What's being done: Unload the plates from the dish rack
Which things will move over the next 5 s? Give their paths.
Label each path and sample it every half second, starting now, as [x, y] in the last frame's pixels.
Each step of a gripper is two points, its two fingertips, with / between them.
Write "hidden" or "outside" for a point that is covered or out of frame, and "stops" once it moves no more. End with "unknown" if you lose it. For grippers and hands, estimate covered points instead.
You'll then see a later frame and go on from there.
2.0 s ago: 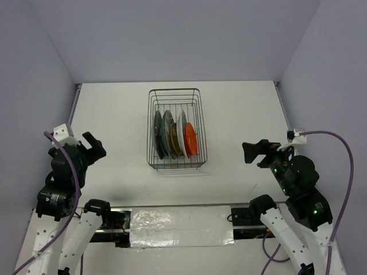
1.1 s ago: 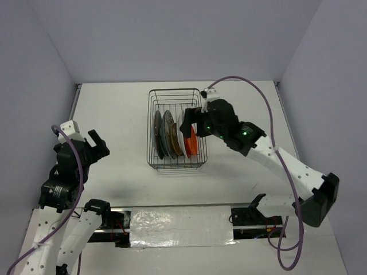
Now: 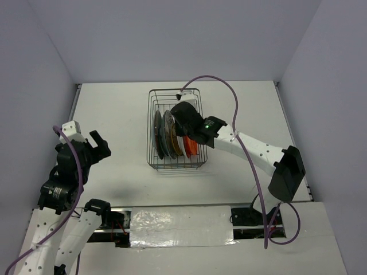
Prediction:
red and teal plate: [182, 134] [183, 133] [183, 128] [215, 105] [238, 105] [241, 113] [243, 119] stops
robot's right gripper: [178, 127]/[180, 126] [179, 127]/[181, 127] [182, 120]/[183, 120] [221, 86]/[222, 86] [227, 98]/[228, 97] [230, 108]/[231, 108] [225, 112]/[231, 112] [214, 108]/[232, 110] [169, 111]/[188, 109] [163, 123]/[173, 122] [160, 130]/[167, 130]

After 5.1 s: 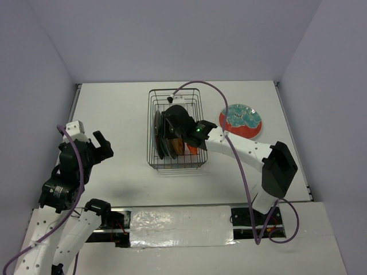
white plate with floral rim: [170, 134] [170, 132] [169, 131] [167, 124] [172, 100] [234, 82] [246, 105] [241, 116] [243, 118] [243, 121] [243, 121]
robot's right gripper: [160, 131]/[167, 130] [165, 129]/[166, 128] [165, 128]/[166, 128] [163, 123]/[164, 123] [165, 96]/[166, 96] [232, 81]/[233, 81] [235, 103]/[236, 103] [231, 109]/[232, 109] [228, 117]/[232, 116] [223, 120]/[236, 117] [222, 126]/[235, 124]

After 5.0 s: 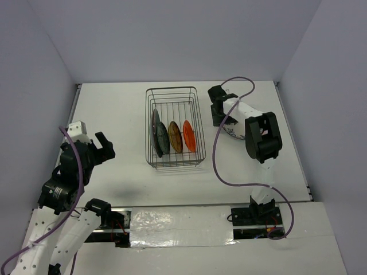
large dark teal plate: [155, 133] [155, 133] [155, 133] [155, 133] [155, 133] [155, 133] [155, 133] [153, 132] [150, 131] [145, 120] [159, 93]
wire dish rack: [175, 128] [175, 128] [175, 128] [175, 128] [175, 128] [175, 128] [174, 128] [171, 127] [168, 127] stops
robot's right gripper: [222, 126]/[235, 124] [222, 126]/[236, 126] [223, 126]/[237, 127] [199, 108]/[219, 107] [145, 129]/[163, 127] [143, 132]/[158, 132] [147, 132]/[152, 133] [148, 130]/[150, 130] [148, 128]/[149, 129] [145, 122]/[146, 122] [143, 94]/[144, 94]

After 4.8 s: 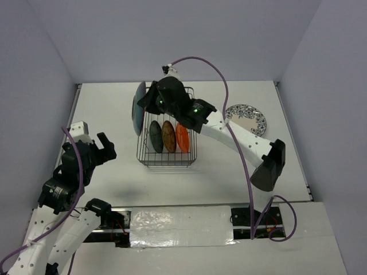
large dark teal plate: [139, 108] [183, 75] [247, 97] [246, 106] [245, 114] [244, 118] stops
robot's right gripper: [139, 102]/[140, 102] [183, 66]/[184, 66] [238, 97]/[239, 97] [232, 101]/[233, 101] [235, 109]/[236, 109] [233, 119]/[234, 118] [225, 118]/[228, 117] [226, 119]/[231, 117] [225, 110]/[233, 108] [218, 111]/[235, 107] [225, 113]/[242, 112]

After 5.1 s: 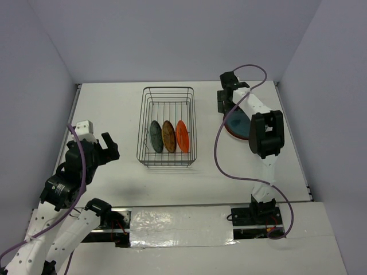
small orange plate: [182, 136] [182, 136] [182, 136] [182, 136] [182, 136] [182, 136] [182, 136] [180, 131] [179, 126] [161, 116] [164, 151]
robot's left gripper: [94, 149]/[116, 144] [95, 149]/[116, 144] [95, 149]/[116, 144] [95, 149]/[116, 145] [96, 149]/[118, 145] [97, 149]/[118, 145] [97, 149]/[118, 145] [97, 149]/[119, 145] [98, 149]/[120, 145] [95, 143]/[115, 136] [126, 152]/[135, 142]
robot's right gripper: [226, 113]/[243, 112] [214, 110]/[231, 111] [242, 104]/[255, 115] [268, 115]/[277, 130] [196, 106]/[215, 107] [171, 134]/[185, 131] [175, 135]/[181, 135] [176, 134]/[178, 134] [175, 127]/[176, 127] [159, 120]/[160, 120] [162, 164]/[163, 163]

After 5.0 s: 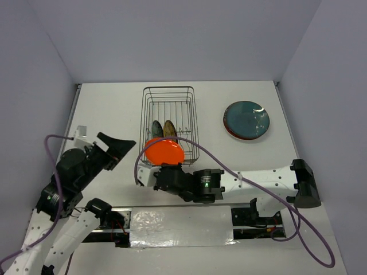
small orange plate: [164, 152] [155, 151] [126, 132] [116, 123] [120, 126] [119, 129] stops
small yellow-brown plate: [170, 136] [170, 136] [170, 136] [170, 136] [170, 136] [170, 136] [170, 136] [170, 136] [170, 135] [168, 127] hidden
robot's left gripper: [126, 152]/[135, 142] [145, 154]/[146, 154] [118, 139]/[119, 138] [105, 125]/[106, 124] [112, 131]/[114, 128] [106, 148]/[111, 132] [96, 136]/[110, 123] [100, 146]/[117, 138] [103, 147]/[120, 139] [103, 145]/[120, 137] [112, 131]/[123, 120]
robot's right gripper: [162, 164]/[163, 163] [154, 165]/[154, 164] [162, 163]/[175, 142] [195, 163]/[212, 145] [193, 167]/[210, 152] [175, 155]/[195, 147] [160, 132]/[171, 131] [162, 130]/[166, 130] [164, 130]/[165, 130] [163, 119]/[164, 119] [158, 142]/[159, 141]

